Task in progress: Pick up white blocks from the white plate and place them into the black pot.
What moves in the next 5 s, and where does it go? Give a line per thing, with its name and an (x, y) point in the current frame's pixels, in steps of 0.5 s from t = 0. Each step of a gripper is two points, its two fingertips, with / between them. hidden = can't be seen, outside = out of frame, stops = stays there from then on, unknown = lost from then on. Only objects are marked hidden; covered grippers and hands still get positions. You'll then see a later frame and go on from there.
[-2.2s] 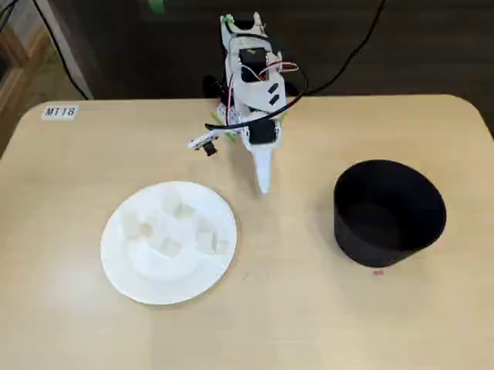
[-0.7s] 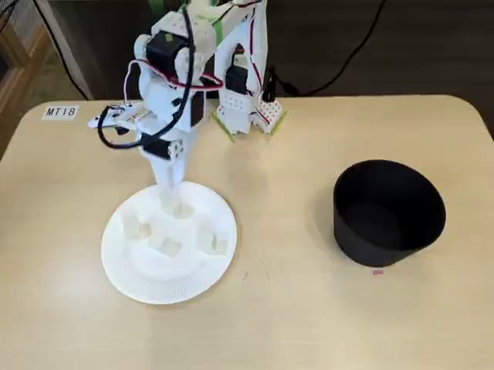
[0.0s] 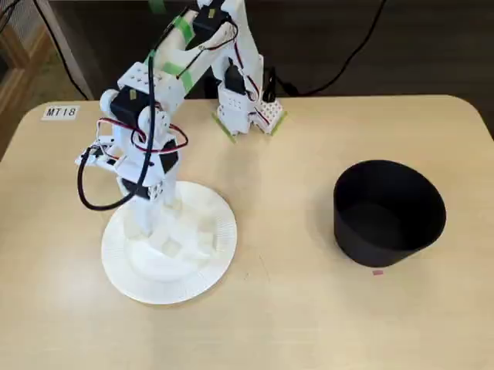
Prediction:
white block: (160, 241) (160, 241) (160, 241) (159, 241) (200, 219) (397, 160) (392, 193) (375, 233) (357, 229) stops
white robot gripper: (147, 234)/(170, 206) (146, 243)/(173, 215) (144, 257)/(169, 227) (150, 250)/(166, 233) (197, 226)/(207, 213) (415, 162)/(392, 166) (409, 183)/(388, 188) (348, 187)/(332, 187) (229, 184)/(229, 181) (167, 186)/(169, 182) (136, 206)/(139, 197)

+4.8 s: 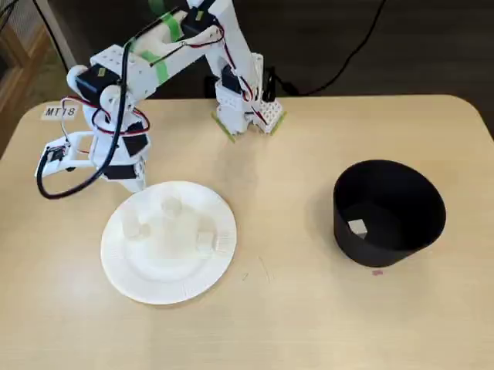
white block: (131, 226) (131, 226) (131, 226) (131, 226) (131, 228) (231, 215) (400, 193) (392, 214) (385, 235) (384, 239) (385, 240)
white robot gripper: (139, 193)/(142, 189) (131, 227)/(134, 208) (126, 236)/(132, 212) (132, 243)/(136, 221) (126, 242)/(134, 223) (234, 229)/(231, 216) (417, 208)/(394, 203) (413, 211)/(388, 201) (410, 213)/(383, 199) (346, 222)/(328, 208) (266, 233)/(260, 221)

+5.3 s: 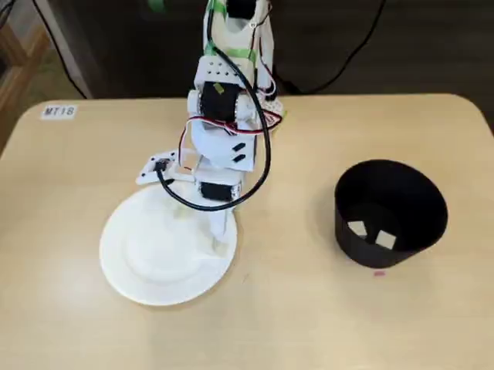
white block: (385, 240) (385, 240) (385, 240) (385, 240) (385, 240) (385, 240) (385, 240) (381, 240) (373, 240) (367, 240) (367, 240)
white block: (205, 240) (205, 240) (204, 242) (201, 246) (199, 250) (300, 230) (375, 209) (382, 212) (385, 224) (387, 234) (387, 234)
white robot gripper: (218, 239)/(219, 229) (208, 248)/(212, 229) (200, 254)/(206, 231) (195, 256)/(203, 235) (190, 258)/(199, 239) (305, 239)/(300, 229) (388, 220)/(371, 213) (347, 220)/(335, 209) (275, 226)/(271, 213) (209, 231)/(216, 213) (170, 227)/(202, 200)

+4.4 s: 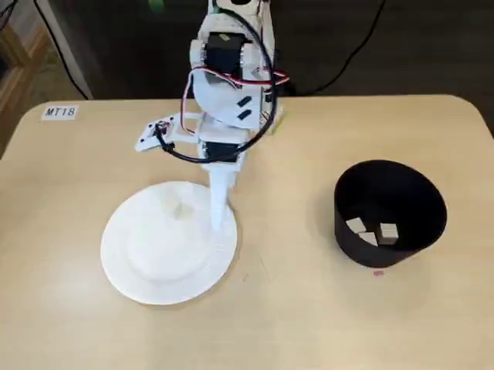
white block: (172, 204) (172, 204) (172, 204) (172, 204) (172, 204) (172, 204) (172, 204) (172, 204) (173, 207) (157, 215) (321, 186)
white robot gripper: (217, 231)/(219, 216) (178, 228)/(205, 203) (139, 224)/(191, 190) (109, 222)/(180, 182) (115, 227)/(182, 194) (121, 229)/(182, 197) (135, 230)/(181, 199) (152, 227)/(182, 200) (164, 220)/(182, 202) (148, 226)/(167, 210) (332, 191)/(322, 188)

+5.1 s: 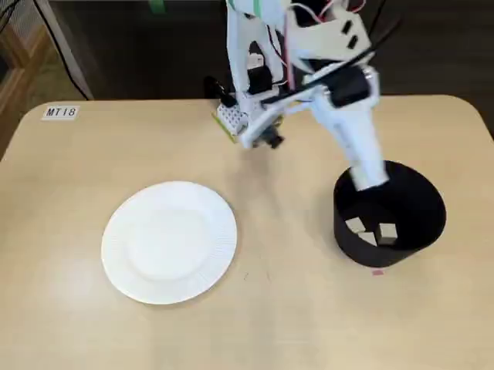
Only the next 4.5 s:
white block: (387, 234) (391, 236) (394, 239) (397, 242) stops
white block: (363, 179) (371, 192) (380, 205) (388, 217) stops
white robot gripper: (380, 182)/(361, 183) (350, 167)/(337, 167) (321, 152)/(312, 150) (291, 136)/(288, 134) (259, 148)/(258, 145) (256, 172)/(256, 169) (260, 183)/(259, 180) (257, 185)/(256, 183) (253, 186)/(251, 185) (249, 187)/(247, 187)

